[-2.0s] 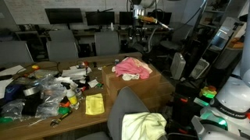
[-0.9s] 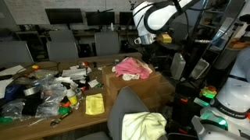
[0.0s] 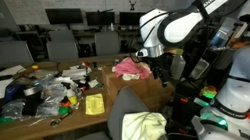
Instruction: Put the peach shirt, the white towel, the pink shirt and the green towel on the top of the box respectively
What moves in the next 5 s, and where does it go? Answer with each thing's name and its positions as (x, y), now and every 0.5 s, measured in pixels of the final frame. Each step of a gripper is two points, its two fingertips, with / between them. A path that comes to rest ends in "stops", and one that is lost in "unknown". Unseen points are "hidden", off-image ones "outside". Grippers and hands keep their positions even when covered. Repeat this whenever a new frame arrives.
gripper: (156, 78)/(165, 86) (157, 84)/(165, 91) (157, 89)/(165, 95) (155, 92)/(162, 98) (153, 96)/(160, 102) (156, 101)/(163, 110) (156, 106)/(163, 116) (154, 107)/(160, 118) (155, 109)/(161, 120) stops

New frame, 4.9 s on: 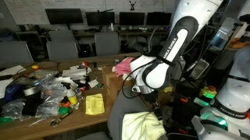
pale green towel: (142, 128) (142, 127) (142, 126) (139, 123) (134, 116) (129, 101) (124, 74) (123, 57) (128, 47) (128, 48) (128, 55)
gripper: (156, 110)/(161, 119) (157, 113)/(159, 116) (155, 108)/(155, 108) (151, 97)/(151, 97) (144, 82)/(144, 82) (138, 64)/(137, 64) (129, 40)/(129, 40) (128, 23)/(128, 23) (133, 18)/(133, 18) (134, 19)/(134, 19) (134, 21)/(134, 21)

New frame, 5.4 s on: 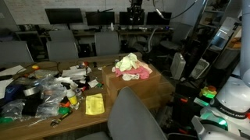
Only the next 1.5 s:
gripper: (137, 24)/(133, 24) (142, 28)/(136, 30) (150, 37)/(147, 41) (151, 46)/(149, 51)

